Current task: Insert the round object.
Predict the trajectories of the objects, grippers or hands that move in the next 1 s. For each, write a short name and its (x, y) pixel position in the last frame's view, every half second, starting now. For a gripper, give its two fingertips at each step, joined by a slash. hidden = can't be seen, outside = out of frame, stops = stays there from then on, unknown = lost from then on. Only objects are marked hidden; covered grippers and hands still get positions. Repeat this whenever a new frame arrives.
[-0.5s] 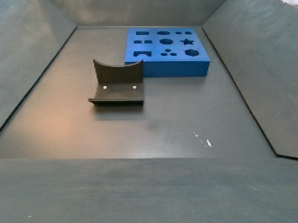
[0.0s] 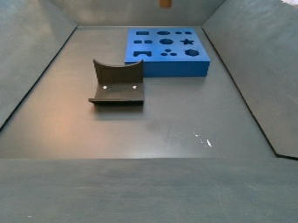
brown cylinder: (166, 0) (167, 8) (168, 22)
robot gripper: outside (159, 0)/(176, 1) (159, 14)/(177, 15)

